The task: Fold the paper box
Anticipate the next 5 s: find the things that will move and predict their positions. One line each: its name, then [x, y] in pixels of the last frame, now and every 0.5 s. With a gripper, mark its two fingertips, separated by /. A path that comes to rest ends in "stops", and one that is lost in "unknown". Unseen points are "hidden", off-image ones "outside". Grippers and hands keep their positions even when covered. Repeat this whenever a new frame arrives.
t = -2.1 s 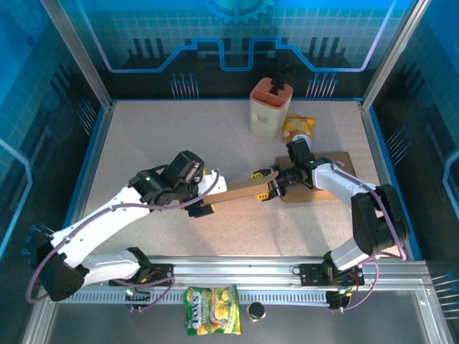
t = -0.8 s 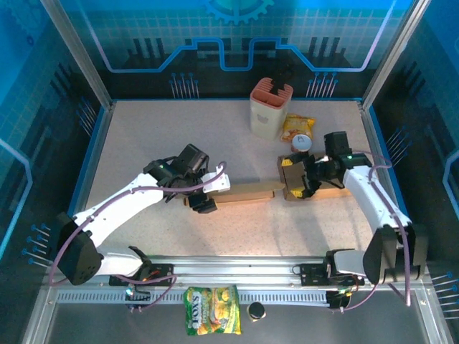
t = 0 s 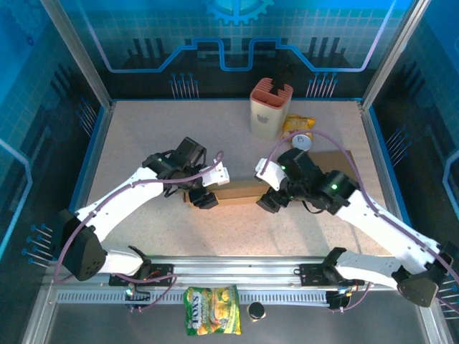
brown cardboard mailer box: [229, 193] [227, 192] [225, 190] [229, 189] [239, 190] [242, 191] stops
robot's left gripper: [212, 183]/[216, 201] [211, 181]/[216, 200] [213, 175]/[218, 193] [214, 176]/[219, 191] stops
robot's right gripper: [261, 198]/[273, 176] [254, 184]/[257, 177] [252, 176]/[252, 175] [257, 173]/[261, 167] [270, 174]/[278, 166] [269, 178]/[283, 164] [280, 179]/[293, 170] [285, 178]/[292, 173] [288, 178]/[292, 175] [289, 176]/[290, 176] [285, 173]/[286, 173]

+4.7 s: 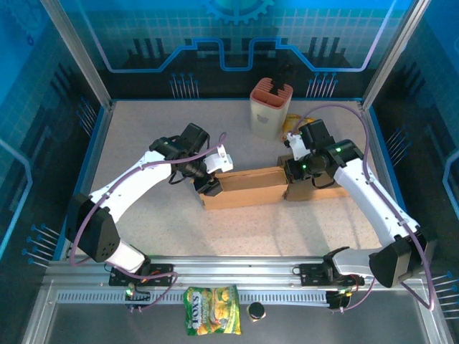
robot's left gripper: [217, 179]/[221, 190] [217, 178]/[221, 190] [217, 179]/[221, 190] [218, 175]/[223, 187] [218, 176]/[224, 187] [219, 174]/[226, 185] [200, 166]/[211, 175] [188, 180]/[199, 189] [191, 182]/[196, 186] [196, 180]/[196, 180] [199, 181]/[199, 181]

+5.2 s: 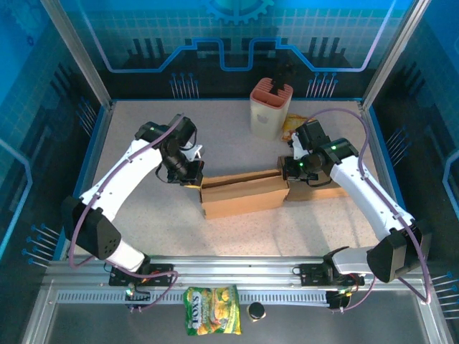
robot's left gripper: [199, 186]/[199, 186] [201, 193]/[201, 193] [204, 195]/[204, 195] [206, 196]/[206, 196] [206, 199]/[207, 199] [208, 195]/[208, 195] [208, 195]/[208, 195] [208, 195]/[208, 195] stops
robot's right gripper: [285, 176]/[285, 177] [284, 176]/[285, 176] [286, 177]/[286, 177] [286, 177]/[287, 177] [287, 178]/[289, 178] [287, 168]/[302, 184] [292, 158]/[297, 178] [296, 166]/[312, 178] [283, 165]/[294, 192] [282, 170]/[291, 195] [285, 169]/[292, 190]

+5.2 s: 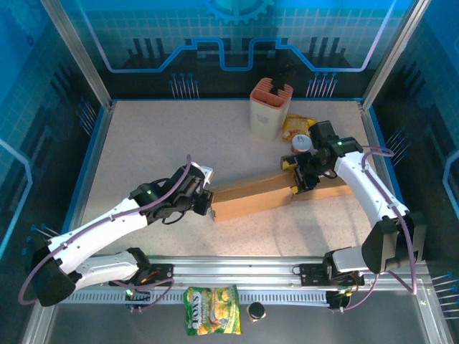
brown cardboard mailer box: [252, 196] [252, 196] [252, 196] [252, 196] [253, 196] [253, 196] [253, 196] [253, 196] [254, 199] [253, 203] [248, 207]
robot's left gripper: [210, 199]/[210, 199] [203, 200]/[213, 202] [199, 185]/[212, 185] [201, 191]/[211, 190] [202, 195]/[211, 195] [203, 196]/[211, 195] [203, 199]/[212, 198] [207, 199]/[213, 199] [210, 201]/[215, 202] [209, 216]/[215, 218] [199, 221]/[207, 221]
robot's right gripper: [286, 170]/[292, 188] [286, 172]/[292, 187] [286, 172]/[291, 187] [286, 172]/[291, 187] [286, 172]/[292, 189] [294, 165]/[304, 183] [293, 182]/[301, 193] [292, 181]/[300, 192] [290, 163]/[302, 179] [289, 191]/[298, 201] [276, 197]/[286, 206]

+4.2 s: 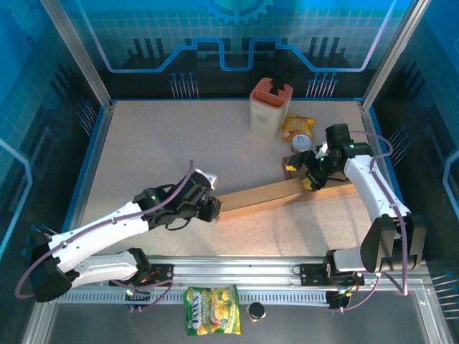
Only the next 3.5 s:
brown cardboard mailer box: [255, 200] [251, 204] [247, 209] [243, 212] stops
robot's left gripper: [214, 206]/[218, 208] [199, 227]/[206, 229] [198, 217]/[209, 218] [191, 197]/[217, 195] [140, 188]/[168, 185] [125, 192]/[151, 185] [132, 171]/[156, 166] [145, 156]/[168, 155]
robot's right gripper: [288, 169]/[300, 182] [280, 208]/[289, 217] [281, 181]/[301, 195] [319, 178]/[347, 185] [312, 179]/[339, 179] [308, 162]/[333, 162] [302, 162]/[327, 161] [302, 161]/[327, 161]

